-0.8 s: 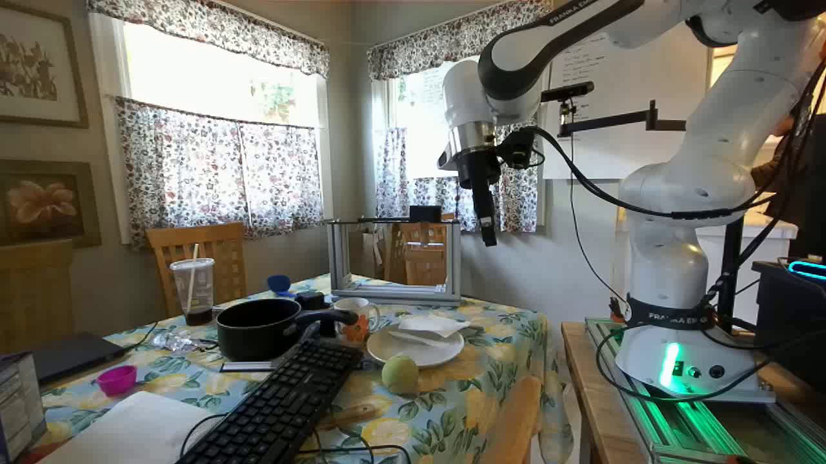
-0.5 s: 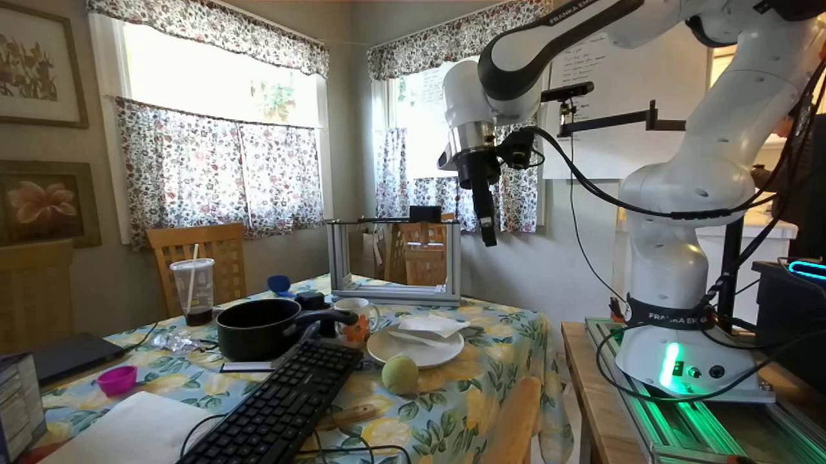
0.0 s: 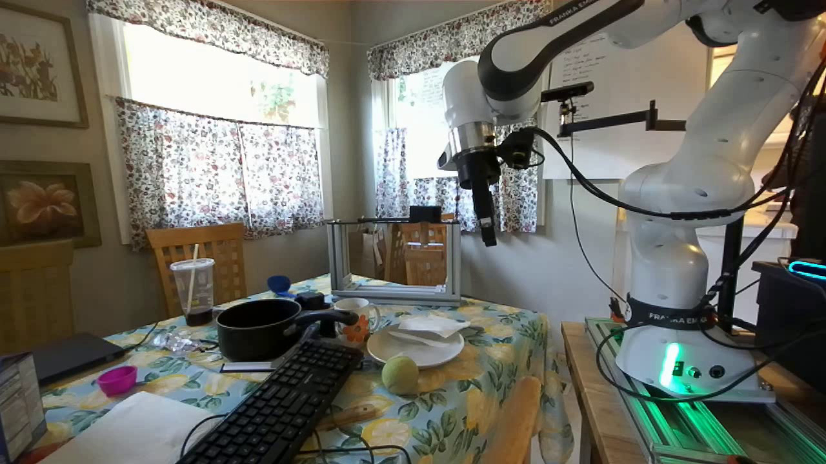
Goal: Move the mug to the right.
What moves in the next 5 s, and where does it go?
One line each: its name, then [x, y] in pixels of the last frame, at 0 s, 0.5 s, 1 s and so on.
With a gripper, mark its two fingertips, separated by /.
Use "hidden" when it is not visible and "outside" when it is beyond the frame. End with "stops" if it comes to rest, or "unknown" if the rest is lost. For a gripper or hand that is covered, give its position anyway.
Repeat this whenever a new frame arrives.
gripper: [490, 245]/[488, 242] [468, 228]/[477, 228] [425, 228]/[434, 233] [407, 238]/[421, 248] [406, 237]/[420, 248] [386, 253]/[397, 266] [375, 283]/[389, 295] [374, 286]/[387, 298] [376, 292]/[389, 304] [367, 301]/[377, 309] [363, 307]/[372, 315]

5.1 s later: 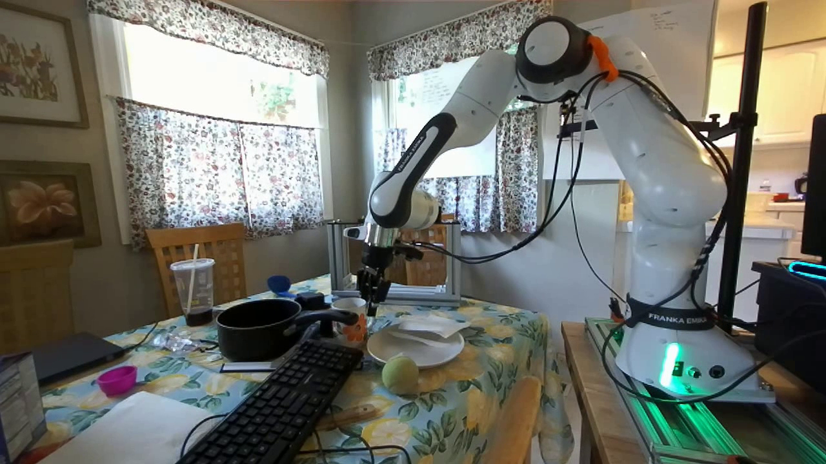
white mug with orange flower: [352, 321] [351, 307] [351, 294] [350, 278] [363, 267] [372, 272] [368, 278] [358, 289] [355, 293] [352, 296] [348, 299]
gripper: [364, 309]/[371, 315] [364, 312]/[367, 314] [359, 307]/[362, 309] [370, 272]/[372, 274] [383, 262]/[382, 264] [391, 270]/[388, 271] [386, 277]/[381, 279] [376, 287]/[371, 289] [369, 296]/[364, 298] [360, 278]/[346, 284] [368, 259]/[350, 269]

